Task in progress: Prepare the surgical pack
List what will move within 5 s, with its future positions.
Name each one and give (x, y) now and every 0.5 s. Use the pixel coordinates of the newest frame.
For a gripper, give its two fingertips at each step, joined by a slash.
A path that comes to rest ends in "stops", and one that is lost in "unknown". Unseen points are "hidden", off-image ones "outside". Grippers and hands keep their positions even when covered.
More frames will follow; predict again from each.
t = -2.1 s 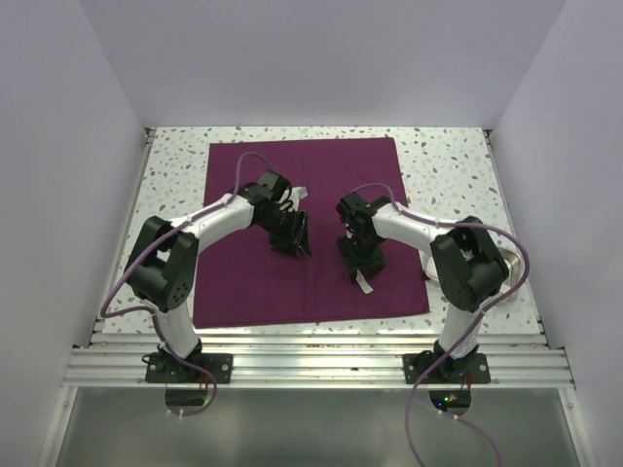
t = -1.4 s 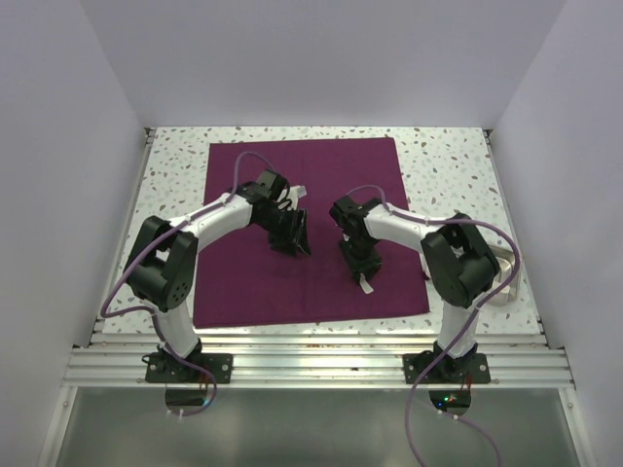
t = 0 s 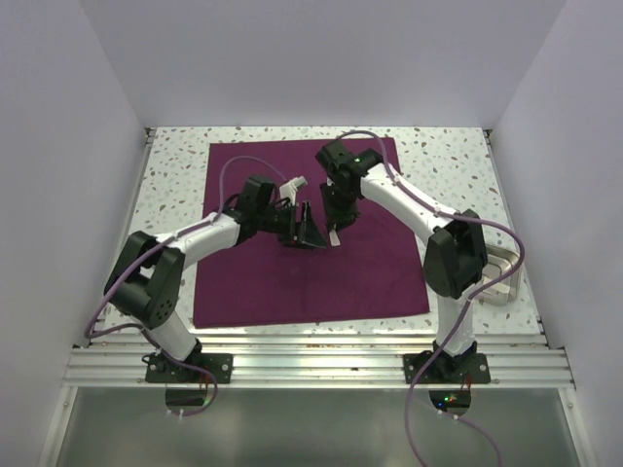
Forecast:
small white strip packet: (333, 234) (326, 234) (324, 234) (319, 249) (318, 253) (318, 253) (318, 253) (341, 255) (383, 259) (425, 264) (446, 266)
robot's left gripper: (314, 246)/(327, 244) (319, 234)/(329, 233) (319, 234)/(327, 233) (312, 236)/(321, 235) (263, 230)/(278, 227) (245, 243)/(261, 239) (243, 244)/(260, 240) (243, 244)/(259, 239) (245, 244)/(261, 239) (245, 240)/(261, 236) (246, 229)/(262, 225)
robot's right gripper: (329, 230)/(336, 230) (322, 230)/(329, 230) (320, 229)/(326, 230) (321, 231)/(328, 232) (315, 240)/(329, 241) (309, 248)/(323, 248) (313, 254)/(323, 253) (317, 254)/(323, 253) (331, 243)/(336, 244) (420, 233)/(425, 237) (455, 260)/(459, 270)

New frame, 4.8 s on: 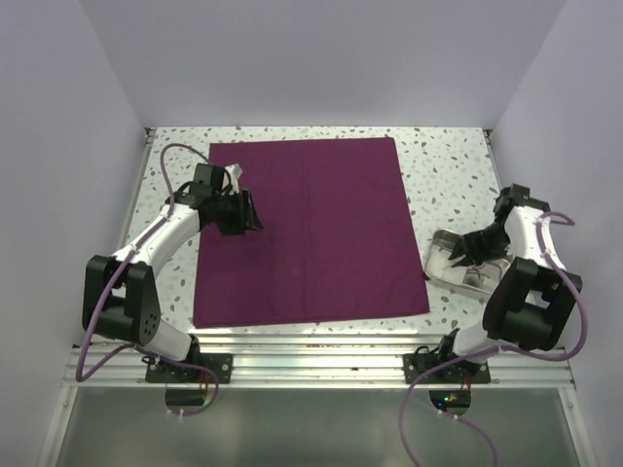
small white strip packet: (446, 266) (446, 266) (446, 266) (446, 266) (445, 267) (447, 265) (450, 260) (449, 256) (434, 240) (384, 234) (343, 239)
steel instrument tray: (470, 265) (470, 265) (470, 265) (470, 265) (465, 262) (459, 255) (458, 249) (457, 245) (441, 225) (386, 217) (342, 221)
robot's left gripper: (246, 232)/(261, 228) (246, 229)/(262, 225) (247, 229)/(263, 226) (245, 229)/(261, 226) (245, 228)/(261, 224) (246, 226)/(261, 223) (246, 226)/(262, 222) (246, 227)/(262, 223) (245, 226)/(261, 222) (231, 222)/(247, 217) (229, 228)/(245, 221)
robot's right gripper: (451, 260)/(453, 266) (463, 247)/(471, 263) (462, 271)/(471, 287) (459, 282)/(467, 297) (459, 290)/(462, 295) (464, 279)/(465, 279) (467, 272)/(467, 272) (467, 268)/(467, 269) (463, 256)/(464, 257) (396, 231)/(397, 231) (358, 240)/(358, 241)

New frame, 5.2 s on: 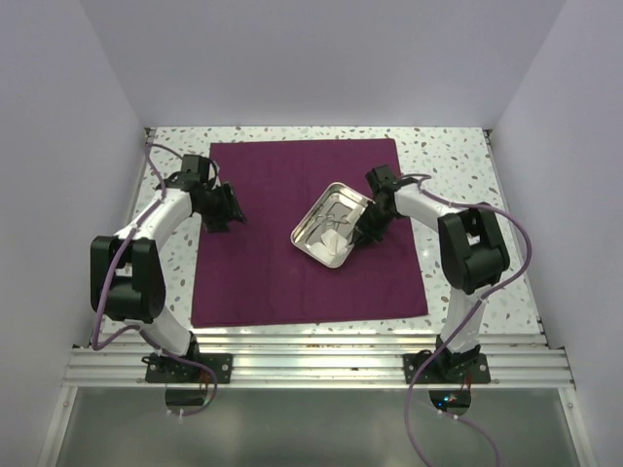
small white strip packet: (334, 242) (331, 244) (331, 244) (331, 247) (318, 254) (315, 256) (313, 254) (306, 246) (302, 241) (305, 246) (304, 247)
steel instrument tray: (332, 225) (328, 228) (331, 227) (337, 231) (329, 240) (327, 242) (324, 242) (318, 234) (315, 230) (318, 234) (317, 235)
robot's left gripper: (229, 229)/(245, 221) (235, 231)/(250, 225) (249, 225)/(262, 221) (262, 202)/(274, 198) (227, 193)/(247, 185) (215, 239)/(237, 231) (210, 228)/(232, 220) stops
robot's right gripper: (352, 245)/(353, 245) (349, 214)/(365, 222) (371, 194)/(371, 194) (395, 227)/(395, 227) (389, 224)/(400, 229) (355, 228)/(371, 231) (359, 232)/(365, 233) (352, 232)/(355, 233) stops

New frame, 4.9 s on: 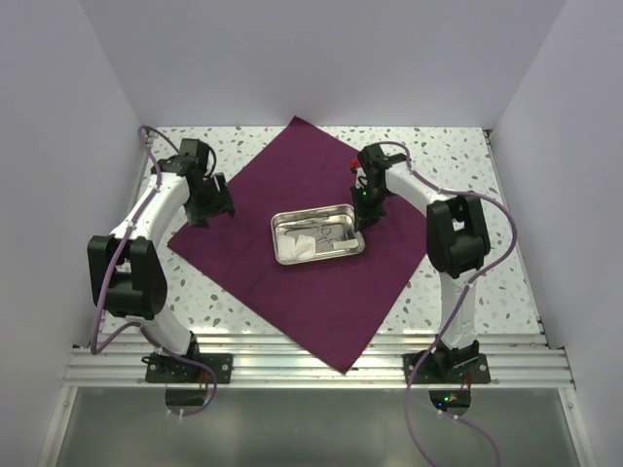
robot's left gripper: (210, 225)/(233, 216) (210, 225)/(233, 217) (210, 226)/(233, 217) (209, 227)/(232, 219) (203, 229)/(227, 221) (196, 241)/(220, 233) (194, 240)/(219, 231) (194, 240)/(219, 232) (194, 244)/(219, 235) stops
robot's right gripper: (357, 231)/(357, 231) (354, 233)/(355, 232) (355, 232)/(355, 232) (348, 226)/(371, 223) (355, 314)/(379, 304) (338, 367)/(351, 350) (331, 366)/(341, 351) (332, 368)/(340, 354) (333, 366)/(340, 354) (336, 365)/(340, 358) (327, 324)/(327, 323)

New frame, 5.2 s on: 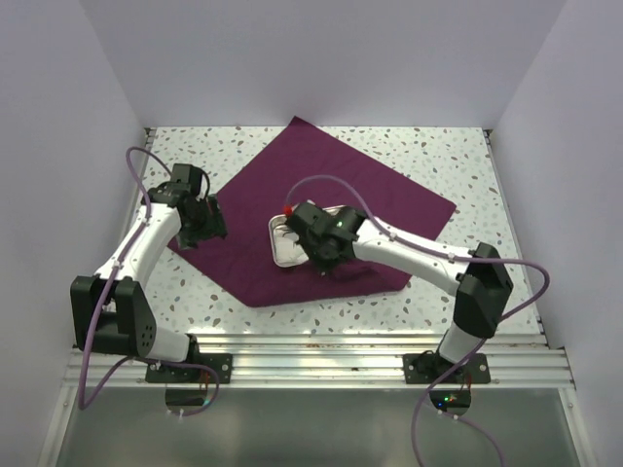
purple wrapping cloth: (311, 220) (308, 211) (308, 207) stops
robot's left gripper: (198, 246)/(223, 237) (197, 247)/(222, 239) (192, 241)/(217, 233) (190, 241)/(215, 233) (190, 242)/(215, 234) (191, 242)/(216, 235) (191, 243)/(217, 236) (191, 243)/(217, 236) (185, 245)/(211, 236) (153, 252)/(182, 236) (172, 256)/(194, 240)
robot's right gripper: (324, 267)/(325, 267) (310, 208)/(310, 207) (315, 185)/(315, 185) (309, 183)/(309, 183) (308, 181)/(308, 181) (309, 184)/(310, 184) (303, 194)/(312, 190) (301, 182)/(316, 177) (305, 182)/(307, 182) stops

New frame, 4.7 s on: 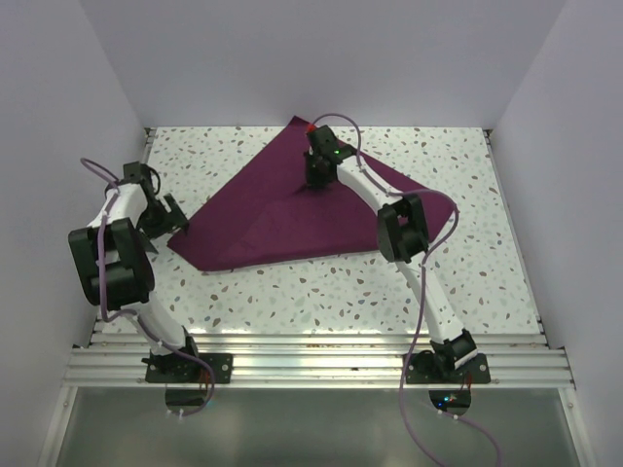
purple wrapping cloth: (308, 203) (309, 203) (311, 202) (320, 200) (331, 199) (338, 198) stops
robot's left gripper: (158, 251)/(185, 235) (173, 255)/(191, 241) (190, 242)/(190, 242) (213, 203)/(213, 203) (291, 173)/(291, 173) (307, 181)/(307, 181) (320, 184)/(320, 184) (320, 187)/(320, 187) (326, 194)/(327, 193) (305, 196)/(328, 190) (299, 228)/(301, 228)
robot's right gripper: (309, 186)/(309, 186) (308, 186)/(308, 186) (307, 187)/(307, 187) (307, 187)/(307, 187) (305, 186)/(305, 186) (305, 187)/(305, 187) (302, 189)/(302, 189) (309, 190)/(309, 190) (348, 164)/(348, 164) (355, 171)/(355, 171) (333, 193)/(333, 193)

